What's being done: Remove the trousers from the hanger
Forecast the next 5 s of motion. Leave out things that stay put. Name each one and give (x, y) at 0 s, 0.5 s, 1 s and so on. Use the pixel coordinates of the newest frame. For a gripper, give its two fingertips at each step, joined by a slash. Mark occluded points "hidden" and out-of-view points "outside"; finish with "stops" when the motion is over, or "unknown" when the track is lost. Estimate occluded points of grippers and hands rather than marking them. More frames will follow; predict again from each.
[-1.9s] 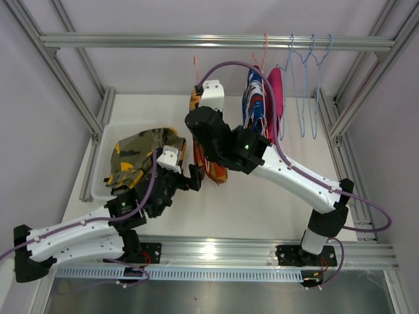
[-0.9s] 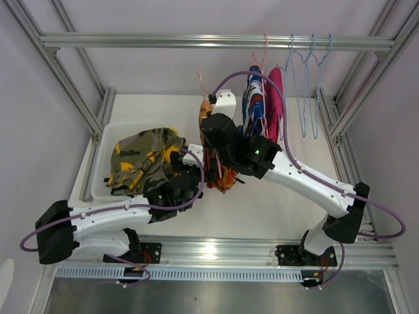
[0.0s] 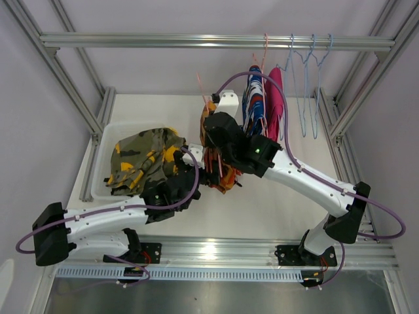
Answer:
orange camouflage trousers: (219, 147) (221, 148) (220, 149) (220, 152) (220, 154) (218, 155) (207, 160) (191, 144) (169, 136) (144, 145) (120, 154)
pink wire hanger: (210, 127) (213, 126) (212, 128) (215, 132) (216, 136) (214, 142) (215, 150) (217, 160) (219, 168) (221, 171) (224, 174)
left gripper: (201, 159)/(215, 163) (206, 159)/(219, 163) (202, 161)/(212, 164) (203, 161)/(212, 163) (204, 161)/(211, 163) (204, 159)/(209, 161) (195, 153)/(199, 155) (172, 132)/(176, 135) (143, 120)/(147, 123) (124, 127)/(128, 131) (104, 135)/(109, 138)
right gripper: (211, 135)/(215, 134) (213, 135)/(217, 134) (210, 139)/(213, 137) (212, 138)/(215, 136) (211, 139)/(213, 136) (209, 147)/(212, 145) (213, 157)/(216, 155) (219, 166)/(222, 164) (222, 173)/(225, 171) (224, 177)/(227, 175) (226, 181)/(229, 180)

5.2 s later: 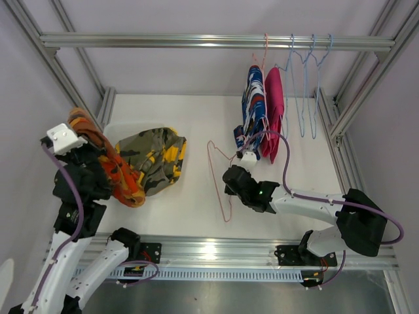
orange camouflage trousers: (108, 158) (129, 160) (138, 161) (137, 162) (142, 162) (148, 163) stops
pink wire hanger: (225, 175) (227, 176) (227, 177) (227, 177) (231, 178) (237, 177) (226, 167) (220, 120) (230, 84) (283, 74) (332, 87)
left gripper: (95, 139)/(100, 142) (125, 126)/(131, 130) (130, 128)/(144, 142) (119, 126)/(139, 146) (127, 132)/(146, 149) (138, 136)/(158, 151) (125, 124)/(148, 142) (124, 123)/(145, 135) (126, 130)/(145, 136) (126, 137)/(145, 140) (126, 139)/(145, 140)
right gripper: (227, 183)/(230, 182) (231, 185)/(234, 183) (232, 185)/(235, 183) (231, 184)/(234, 183) (236, 185)/(239, 184) (241, 183)/(245, 181) (235, 173)/(238, 171) (229, 128)/(233, 126) (241, 89)/(245, 87) (296, 78)/(300, 76) (342, 95)/(347, 93)

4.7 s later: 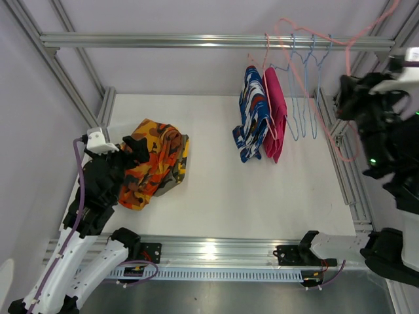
pink wire hanger: (331, 75) (333, 97) (336, 118) (339, 140) (329, 132) (315, 119) (314, 107) (316, 100) (314, 90) (312, 86) (312, 85)
right gripper: (343, 84)/(348, 82) (342, 106)/(346, 104) (340, 128)/(345, 126) (339, 150)/(343, 149) (325, 147)/(328, 146) (307, 136)/(311, 135) (309, 115)/(313, 114) (315, 101)/(319, 100) (311, 91)/(314, 90) (306, 84)/(310, 83) (306, 81)/(310, 80)

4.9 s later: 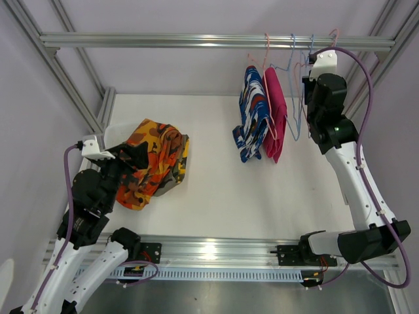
right gripper: (306, 80)/(310, 79) (305, 86)/(310, 84) (308, 89)/(314, 87) (315, 91)/(323, 89) (324, 102)/(335, 92) (330, 118)/(345, 93) (290, 111)/(301, 84) (271, 101)/(280, 80) (269, 94)/(276, 83) (261, 91)/(268, 84) (256, 88)/(261, 84)

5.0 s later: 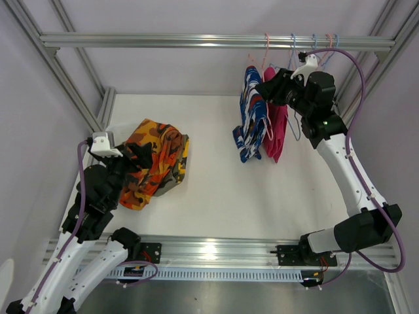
blue patterned trousers: (251, 114) (248, 116) (246, 115) (246, 114) (238, 116) (227, 118) (227, 118) (228, 117) (224, 112) (221, 110) (212, 108)
pink wire hanger: (262, 87) (253, 87) (249, 87) (246, 87) (238, 87) (227, 87) (228, 87) (228, 87) (225, 86) (224, 82) (222, 80)
right gripper: (256, 88)/(261, 84) (244, 90)/(247, 88) (239, 92)/(243, 90) (238, 94)/(241, 91) (237, 86)/(241, 83) (237, 74)/(242, 71) (220, 90)/(226, 86) (213, 95)/(220, 91) (214, 97)/(217, 94) (211, 94)/(214, 91) (211, 91)/(213, 89)

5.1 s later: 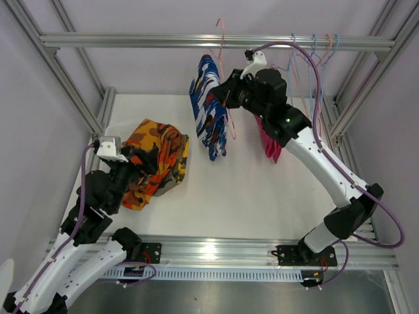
blue patterned trousers: (209, 108) (210, 132) (219, 155) (223, 158) stops
pink wire hanger: (222, 79) (216, 114) (236, 137) (240, 139) (243, 140) (243, 139) (242, 137) (241, 135) (238, 135) (236, 136) (234, 137)
left gripper: (136, 150)/(156, 148) (162, 159)/(177, 161) (143, 178)/(186, 185) (158, 186)/(202, 189) (172, 187)/(217, 189) (173, 156)/(221, 163) (180, 144)/(222, 158) (197, 170)/(219, 191) (203, 170)/(222, 192) (208, 171)/(230, 190) (209, 167)/(231, 186)
right gripper: (211, 91)/(213, 88) (211, 124)/(214, 121) (232, 143)/(236, 141) (234, 143)/(238, 141) (235, 143)/(239, 141) (235, 144)/(239, 141) (234, 144)/(238, 141) (234, 143)/(238, 140) (231, 143)/(235, 141) (228, 143)/(232, 141) (225, 145)/(228, 142)

